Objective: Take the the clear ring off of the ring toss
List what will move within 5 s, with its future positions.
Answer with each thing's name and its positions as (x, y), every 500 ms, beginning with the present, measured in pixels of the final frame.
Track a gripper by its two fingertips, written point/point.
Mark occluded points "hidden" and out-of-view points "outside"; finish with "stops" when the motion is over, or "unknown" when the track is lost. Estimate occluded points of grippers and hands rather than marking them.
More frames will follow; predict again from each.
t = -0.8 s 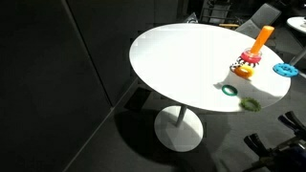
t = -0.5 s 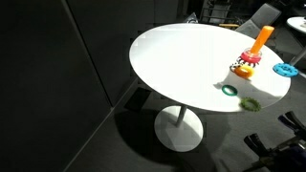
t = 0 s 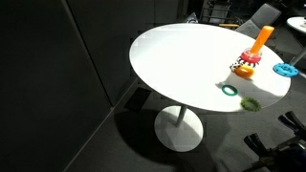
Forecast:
gripper: outside/(286, 6) outside/(286, 21) (297, 22)/(275, 26) (292, 30)/(272, 34) (291, 30)/(271, 34) (289, 38)/(269, 42) (285, 44)/(266, 47) (275, 48)/(257, 50) (266, 51)/(249, 53) (263, 52)/(246, 54) (262, 55)/(245, 56)

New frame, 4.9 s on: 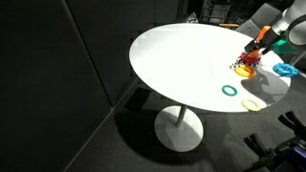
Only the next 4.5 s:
clear ring: (252, 53) (254, 48) (255, 43) (257, 38) (262, 30) (263, 24) (263, 24) (260, 31) (260, 42) (259, 54)
ring toss toy with orange post: (252, 51) (251, 51) (250, 50) (249, 50) (248, 49) stops
gripper: (262, 54)/(245, 56) (260, 56)/(245, 57) (260, 52)/(245, 53) (265, 40)/(249, 42) (270, 32)/(253, 33) (270, 26)/(253, 26) (270, 27)/(254, 27) (270, 35)/(254, 36) (269, 45)/(253, 46) (268, 53)/(253, 54)

